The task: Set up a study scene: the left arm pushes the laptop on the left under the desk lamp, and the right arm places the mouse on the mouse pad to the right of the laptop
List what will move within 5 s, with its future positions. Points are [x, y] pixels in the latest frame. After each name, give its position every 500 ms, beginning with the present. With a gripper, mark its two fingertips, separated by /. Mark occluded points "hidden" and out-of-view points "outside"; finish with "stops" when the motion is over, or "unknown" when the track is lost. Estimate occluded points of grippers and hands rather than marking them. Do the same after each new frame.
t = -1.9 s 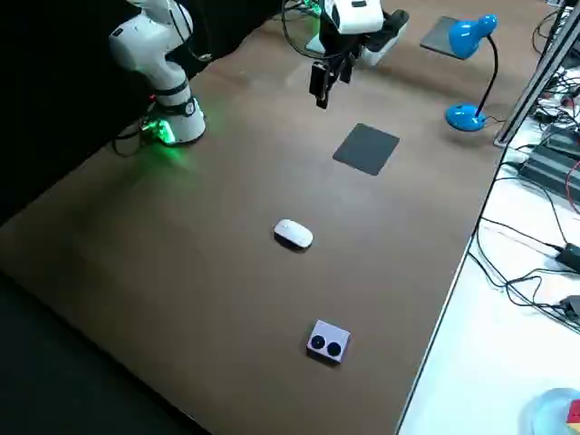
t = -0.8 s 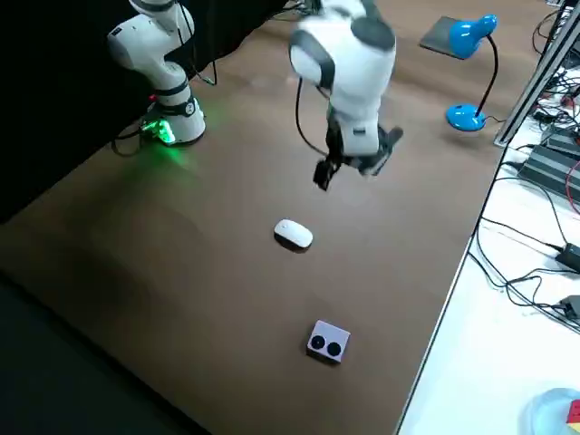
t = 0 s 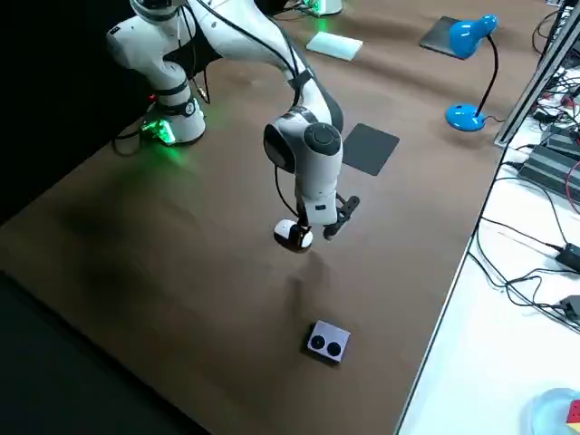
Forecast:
white computer mouse: [294, 234] [294, 234] [294, 234] [294, 234] [294, 235] [303, 228] [329, 207] [353, 177] [370, 144] stops
silver laptop: [452, 37] [452, 37] [452, 37] [452, 37] [452, 39] [450, 44] [445, 52] [438, 60] [429, 68] [422, 74] [416, 81]
left gripper: [296, 250]/[312, 225] [290, 250]/[306, 226] [284, 250]/[300, 227] [284, 250]/[300, 227] [286, 248]/[300, 228] [297, 239]/[308, 222] [324, 218]/[335, 201] [348, 188]/[358, 172] [365, 153]/[374, 139] stops
right gripper: outside outside [460, 13]/[481, 17] [456, 19]/[478, 24] [454, 23]/[476, 28] [452, 27]/[474, 32] [447, 33]/[469, 38] [440, 40]/[462, 45] [431, 47]/[453, 52] [425, 52]/[447, 58] [419, 57]/[441, 63]

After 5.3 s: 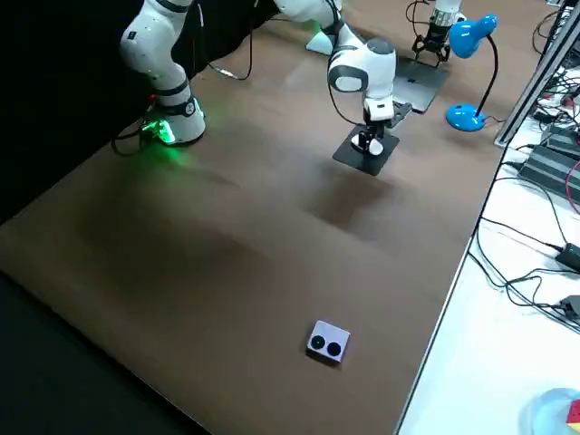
silver laptop: [411, 85] [407, 90] [402, 95] [399, 99] stops
left gripper: [363, 153]/[372, 139] [361, 142]/[375, 124] [359, 131]/[377, 109] [353, 121]/[375, 97] [341, 111]/[365, 88] [334, 105]/[359, 81] [337, 103]/[361, 79] stops
right gripper: [415, 61]/[437, 67] [411, 66]/[432, 72] [406, 71]/[428, 77] [408, 69]/[429, 75] [422, 52]/[443, 60] [431, 41]/[451, 50] outside outside outside outside outside

